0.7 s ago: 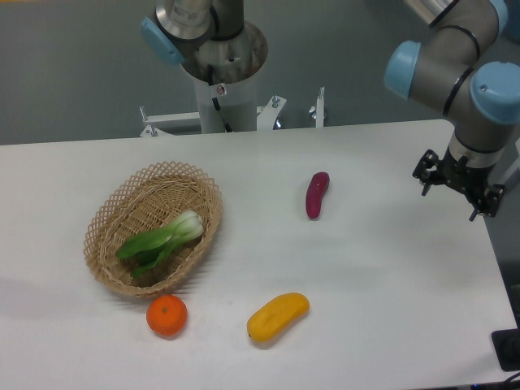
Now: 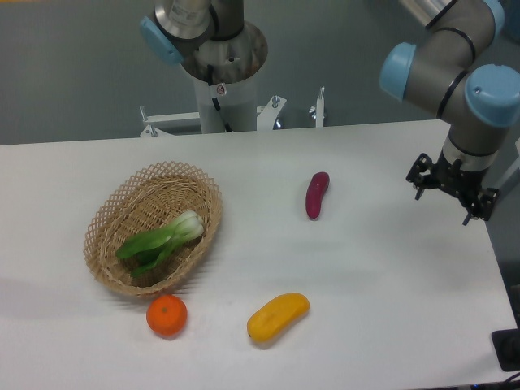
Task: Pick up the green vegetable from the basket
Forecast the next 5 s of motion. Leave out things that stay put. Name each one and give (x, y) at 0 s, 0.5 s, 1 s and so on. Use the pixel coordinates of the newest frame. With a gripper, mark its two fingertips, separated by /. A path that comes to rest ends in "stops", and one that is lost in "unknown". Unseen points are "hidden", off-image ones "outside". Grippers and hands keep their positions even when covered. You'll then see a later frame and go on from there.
green bok choy: (161, 241) (161, 241) (161, 241) (161, 241) (161, 241) (161, 241) (160, 238) (167, 235) (194, 236) (253, 240) (328, 230)
gripper: (465, 220)/(421, 197) (429, 232)/(384, 211) (339, 254)/(300, 230) (264, 266)/(226, 240) (200, 259)/(166, 230) (176, 257)/(145, 227) (160, 258)/(138, 237) (149, 246)/(149, 246) (176, 249)/(176, 249) (238, 256)/(238, 256) (318, 243)/(318, 243)

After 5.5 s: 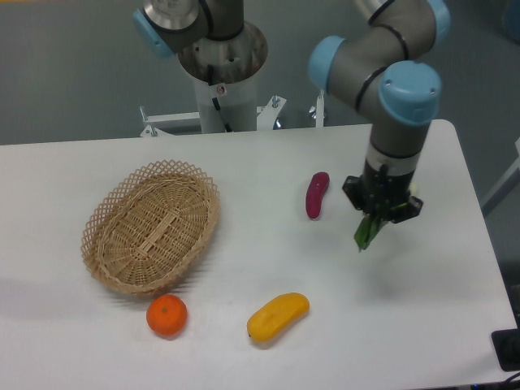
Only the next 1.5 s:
green bok choy: (386, 213) (419, 212) (436, 210) (453, 207)
gripper: (376, 224)/(375, 224) (412, 222)/(412, 222) (438, 213)/(438, 213) (449, 213)/(447, 212)

